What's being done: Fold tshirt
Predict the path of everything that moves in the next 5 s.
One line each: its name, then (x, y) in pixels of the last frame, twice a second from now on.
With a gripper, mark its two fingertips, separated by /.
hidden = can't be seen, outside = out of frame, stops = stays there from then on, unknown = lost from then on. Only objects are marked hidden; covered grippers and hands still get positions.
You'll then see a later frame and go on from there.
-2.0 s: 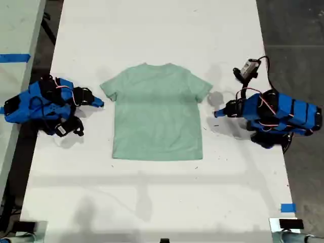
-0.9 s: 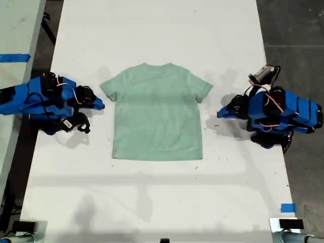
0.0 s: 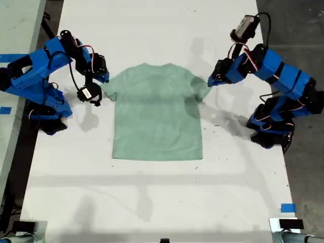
mint green t-shirt: (157, 111) (157, 111) (157, 111) (159, 110) (162, 109) (164, 108) (160, 111) (159, 111) (159, 111) (158, 110) (156, 109)
left gripper: (106, 83)/(108, 81) (105, 69)/(107, 68) (106, 71)/(108, 70) (106, 71)/(108, 70) (106, 71)/(108, 70) (107, 72)/(109, 70) (107, 73)/(110, 71) (108, 74)/(113, 72) (112, 80)/(127, 77) (117, 78)/(130, 76) (122, 75)/(129, 73)
right gripper: (210, 86)/(208, 84) (210, 74)/(208, 72) (213, 80)/(196, 79) (210, 79)/(199, 79) (208, 79)/(202, 78) (200, 74)/(198, 73) (173, 87)/(168, 86) (176, 90)/(161, 90) (190, 85)/(175, 84) (196, 84)/(181, 83) (199, 85)/(186, 84)

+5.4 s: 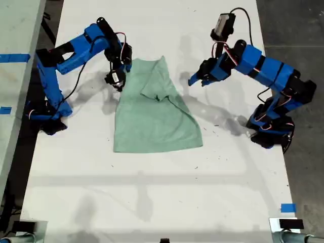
left gripper: (126, 72)/(129, 71) (143, 85)/(157, 86) (132, 95)/(150, 98) (121, 106)/(142, 110) (117, 110)/(139, 115) (117, 110)/(139, 115) (117, 110)/(139, 115) (117, 110)/(139, 115) (117, 112)/(139, 116) (117, 119)/(138, 123) (118, 124)/(133, 127)
right gripper: (202, 86)/(189, 85) (204, 88)/(191, 86) (203, 101)/(189, 101) (202, 115)/(188, 116) (201, 122)/(190, 123) (200, 124)/(194, 124) (191, 126)/(189, 125) (174, 129)/(169, 128) (174, 130)/(156, 131) (188, 119)/(167, 119) (192, 119)/(171, 118)

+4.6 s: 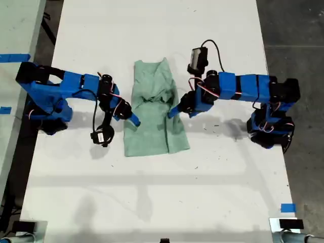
mint green t-shirt: (155, 109) (154, 109) (141, 111) (142, 111) (145, 111) (148, 111) (150, 110) (150, 110) (150, 110) (151, 112) (155, 111)
left gripper: (117, 120)/(138, 125) (118, 126)/(132, 128) (114, 124)/(117, 125) (124, 120)/(126, 120) (123, 122)/(131, 124) (122, 123)/(136, 128) (118, 126)/(138, 133) (123, 136)/(142, 141) (131, 143)/(144, 146) (137, 146)/(141, 146) (136, 137)/(139, 138)
right gripper: (190, 117)/(169, 116) (192, 119)/(171, 119) (191, 121)/(171, 121) (191, 121)/(171, 121) (191, 123)/(171, 124) (192, 125)/(171, 126) (191, 130)/(171, 131) (179, 141)/(161, 144) (173, 147)/(162, 149) (170, 150)/(167, 150) (174, 143)/(171, 143)

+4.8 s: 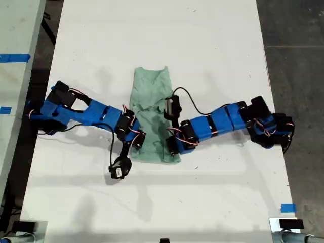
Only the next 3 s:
mint green t-shirt: (154, 116) (157, 104) (157, 95) (155, 90) stops
left gripper: (135, 148)/(138, 148) (138, 122)/(141, 122) (139, 94)/(142, 94) (117, 69)/(130, 66) (106, 81)/(115, 79) (106, 97)/(107, 95) (102, 98)/(103, 96)
right gripper: (174, 155)/(172, 154) (174, 126)/(171, 125) (176, 98)/(173, 97) (201, 74)/(189, 68) (217, 94)/(209, 89) (216, 117)/(215, 115) (214, 122)/(213, 119)

